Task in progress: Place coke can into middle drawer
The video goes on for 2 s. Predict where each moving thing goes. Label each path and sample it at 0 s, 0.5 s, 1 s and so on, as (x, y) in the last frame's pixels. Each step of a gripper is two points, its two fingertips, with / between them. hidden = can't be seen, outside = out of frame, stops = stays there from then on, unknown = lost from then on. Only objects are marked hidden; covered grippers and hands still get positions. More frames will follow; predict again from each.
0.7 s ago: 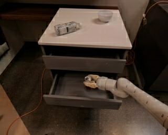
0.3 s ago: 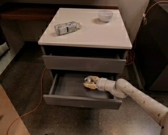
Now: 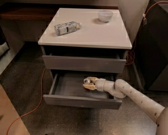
robot gripper: (83, 85)/(87, 78) (83, 86)/(86, 79) (82, 86)/(85, 79) (81, 87)/(85, 79) (81, 88)/(84, 79)

